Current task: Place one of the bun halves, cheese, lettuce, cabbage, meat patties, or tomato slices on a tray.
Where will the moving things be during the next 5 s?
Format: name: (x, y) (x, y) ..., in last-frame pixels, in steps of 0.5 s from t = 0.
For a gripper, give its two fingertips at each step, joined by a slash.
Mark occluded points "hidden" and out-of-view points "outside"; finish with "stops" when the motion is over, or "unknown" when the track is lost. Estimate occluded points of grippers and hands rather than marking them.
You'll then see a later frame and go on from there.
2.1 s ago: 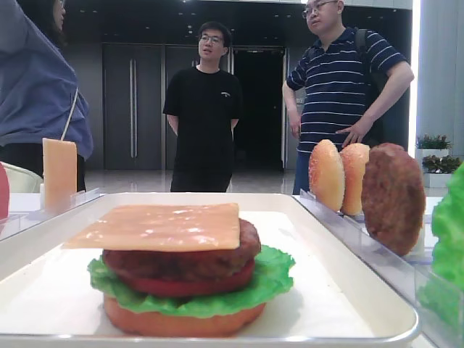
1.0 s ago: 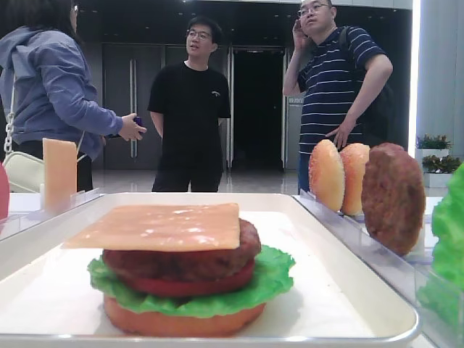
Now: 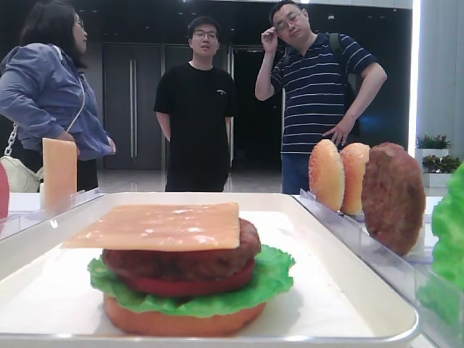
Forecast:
black robot gripper: outside outside (431, 41)/(463, 44) (409, 53)/(448, 56) (351, 63)/(391, 68) (314, 89)/(356, 95) (298, 109)/(340, 115) (298, 121)/(340, 126) (299, 133)/(339, 138) (300, 154)/(337, 156) (305, 159)/(336, 159)

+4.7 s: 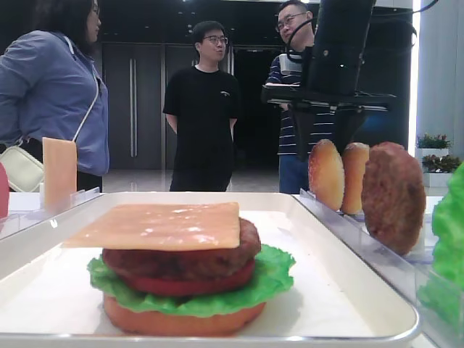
sesame top bun: (326, 176) (327, 173) (330, 154) (328, 117) (313, 78) (295, 41) (246, 36) (165, 66) (121, 108) (132, 139) (154, 142)
black robot gripper: (302, 160)/(336, 161) (308, 158)/(337, 158) (311, 139)/(339, 138) (307, 100)/(336, 97) (295, 59)/(325, 58) (281, 20)/(313, 21) (233, 8)/(272, 15) (146, 24)/(199, 42) (104, 55)/(161, 80) (119, 84)/(172, 109) (140, 89)/(192, 114)

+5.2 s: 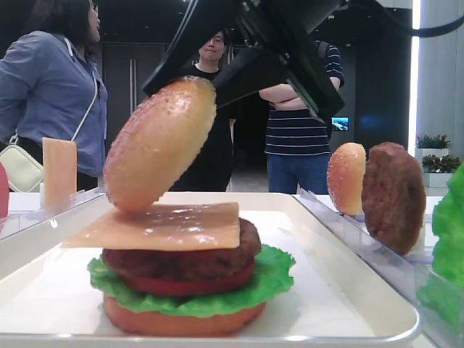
sesame top bun: (160, 144) (165, 151) (153, 147) (150, 149) (152, 157) (160, 166) (177, 181) (186, 199) stops
black robot gripper: (146, 91)/(198, 116) (152, 98)/(206, 122) (142, 90)/(198, 118) (137, 91)/(196, 124) (136, 97)/(198, 136) (135, 103)/(213, 148) (144, 114)/(242, 168) (187, 110)/(270, 159) (250, 51)/(324, 89) outside outside

